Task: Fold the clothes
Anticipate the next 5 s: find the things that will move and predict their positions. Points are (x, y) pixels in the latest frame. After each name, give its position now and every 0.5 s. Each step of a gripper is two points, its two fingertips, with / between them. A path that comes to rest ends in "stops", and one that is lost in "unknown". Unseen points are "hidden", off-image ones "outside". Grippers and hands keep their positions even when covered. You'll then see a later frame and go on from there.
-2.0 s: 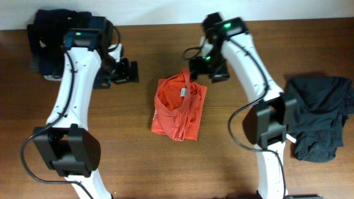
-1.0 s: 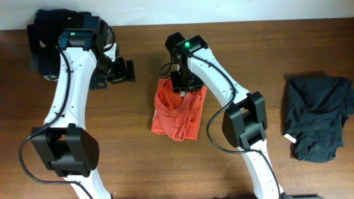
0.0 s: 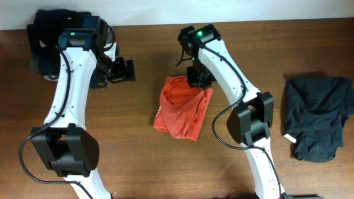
robot's right gripper: (204, 89)/(204, 89) (209, 89)/(209, 89) (206, 103)/(213, 102) (193, 92)/(216, 89) (164, 80)/(185, 78) (157, 87)/(175, 85) (161, 90)/(172, 88) (163, 90)/(171, 89) (166, 92)/(170, 92) (174, 95)/(174, 95) (190, 99)/(190, 99)

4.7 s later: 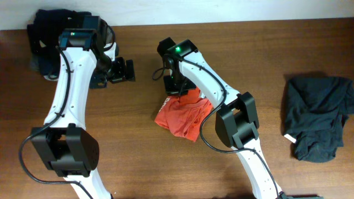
red T-shirt with white lettering: (187, 109) (189, 110) (192, 111) (193, 110) stops
robot's left gripper: (106, 86)/(133, 80) (107, 86)/(133, 80) (107, 86)/(133, 80) (107, 86)/(133, 80) (107, 85)/(134, 79) (134, 85)/(157, 85) (168, 103)/(168, 103) (179, 119)/(180, 119) (176, 130)/(176, 130) (170, 129)/(170, 129) (164, 115)/(165, 115)
robot's right gripper: (179, 96)/(179, 96) (194, 100)/(194, 100) (202, 100)/(203, 100) (199, 100)/(211, 97) (215, 80)/(239, 79) (224, 71)/(230, 72) (215, 78)/(215, 78) (209, 93)/(209, 93) (213, 86)/(213, 86) (219, 75)/(220, 76) (222, 56)/(244, 64)

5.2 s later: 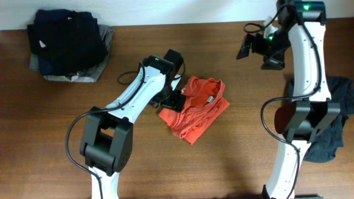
robot's left gripper: (154, 104)/(177, 110) (140, 78)/(166, 79) (124, 73)/(149, 67) stops
robot's right gripper: (237, 58)/(260, 68) (237, 55)/(266, 61) (216, 101)/(248, 105) (210, 111)/(236, 122) (207, 108)/(231, 121) stops

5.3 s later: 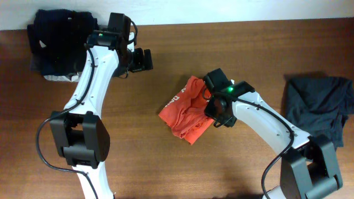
red T-shirt with white lettering: (192, 109) (192, 109) (192, 109) (192, 109) (192, 109) (189, 105) (187, 102) (187, 102) (181, 100) (175, 99) (170, 100)
robot's right gripper: (214, 115)/(222, 120) (219, 122)/(223, 125) (212, 122)/(212, 123) (214, 127)/(215, 127) (214, 124)/(215, 126) (207, 120)/(209, 121) (225, 102)/(227, 103) (216, 108)/(217, 109) (201, 97)/(202, 99) (198, 88)/(199, 89) (194, 83)/(195, 84)

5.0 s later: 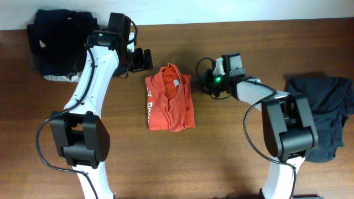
red T-shirt with white lettering: (170, 100) (170, 100) (170, 100) (170, 100) (170, 100) (170, 100) (170, 100) (170, 100) (171, 100) (172, 100) (182, 97)
robot's left gripper: (125, 71)/(150, 66) (125, 71)/(150, 66) (125, 71)/(150, 66) (126, 69)/(151, 63) (122, 80)/(141, 72) (96, 72)/(119, 63) (89, 87)/(116, 75) (128, 98)/(146, 88) (141, 103)/(156, 93) (156, 103)/(170, 93) (167, 101)/(170, 98)
robot's right gripper: (194, 83)/(195, 84) (223, 82)/(233, 87) (231, 75)/(256, 85) stops

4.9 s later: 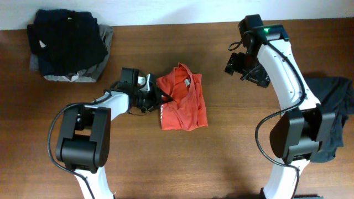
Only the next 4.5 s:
red T-shirt with white lettering: (183, 99) (179, 87) (176, 74) (148, 56) (115, 34) (94, 33) (78, 38) (67, 40) stops
robot's left gripper: (166, 102)/(171, 99) (169, 90)/(169, 90) (166, 70)/(167, 70) (130, 57)/(131, 57) (104, 27)/(105, 27) (69, 24)/(70, 23) (37, 33)/(65, 30) (36, 37)/(61, 31) (42, 35)/(65, 29) (49, 37)/(73, 31)

